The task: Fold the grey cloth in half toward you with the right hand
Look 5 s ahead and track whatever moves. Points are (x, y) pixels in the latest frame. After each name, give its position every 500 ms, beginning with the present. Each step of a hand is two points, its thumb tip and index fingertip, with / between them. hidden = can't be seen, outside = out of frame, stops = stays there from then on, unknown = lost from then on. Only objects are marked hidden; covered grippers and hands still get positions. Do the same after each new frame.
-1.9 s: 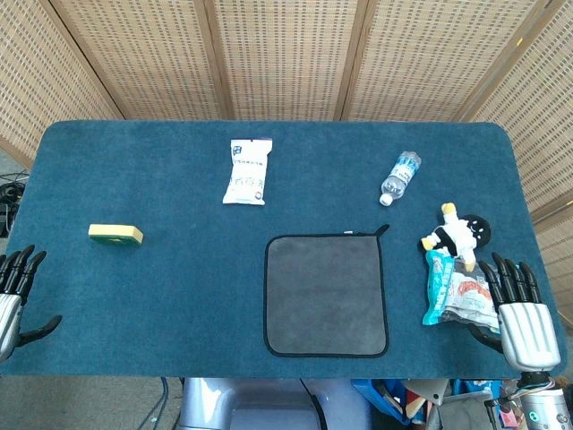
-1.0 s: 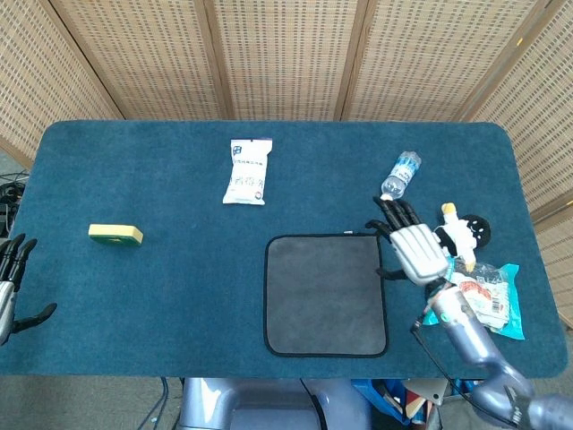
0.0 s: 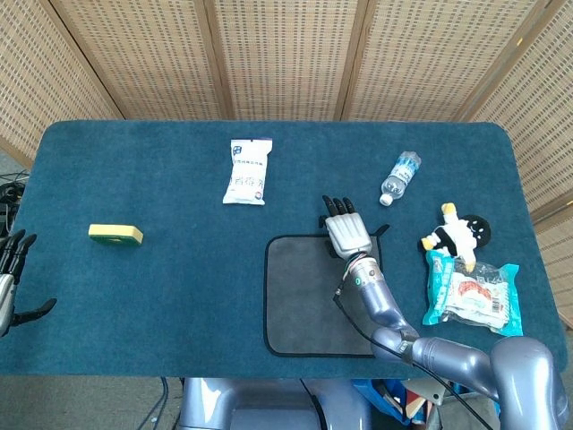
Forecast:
grey and green cloth: (326, 295) (326, 295) (326, 295) (326, 296) (325, 297) (325, 301) (325, 309) (325, 313) (325, 317) (325, 322) (325, 323)
right robot hand: (327, 243)/(321, 225) (331, 241)/(325, 226) (332, 240)/(328, 230) (332, 243)/(327, 235) (330, 248)/(325, 240) (330, 261)/(325, 253) (329, 287)/(325, 279) (325, 302)/(320, 295) (328, 314)/(323, 306) (333, 327)/(327, 320) (336, 333)/(331, 326)

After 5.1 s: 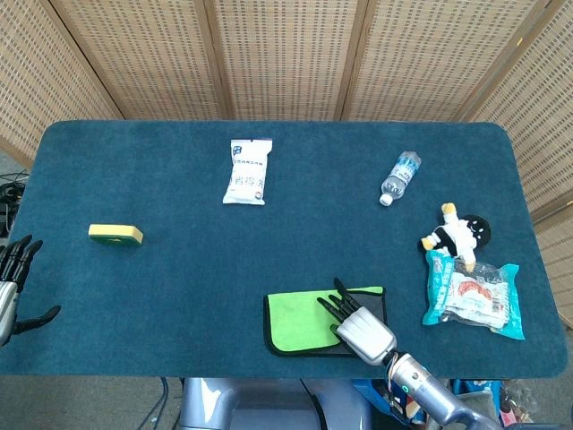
right robot hand: (337, 334)/(331, 327) (333, 336)/(323, 327) (343, 331)/(321, 302) (360, 313)/(341, 278) (362, 306)/(346, 275) (361, 310)/(347, 284) (363, 311)/(350, 290) (365, 314)/(355, 295) (374, 323)/(364, 303) (387, 342)/(377, 322) (394, 350)/(383, 331)

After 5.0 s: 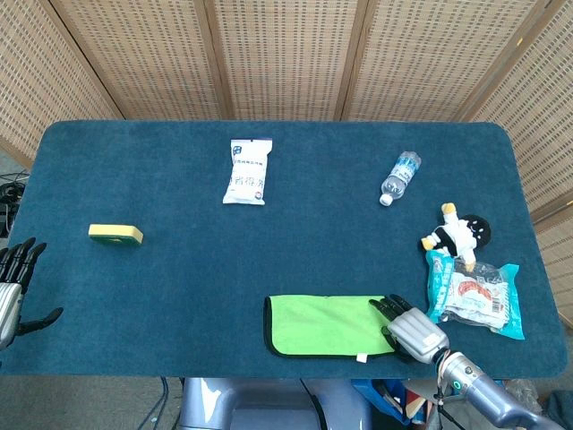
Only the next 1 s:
right robot hand: (394, 350)/(383, 331) (400, 363)/(364, 311) (417, 323)/(395, 266)

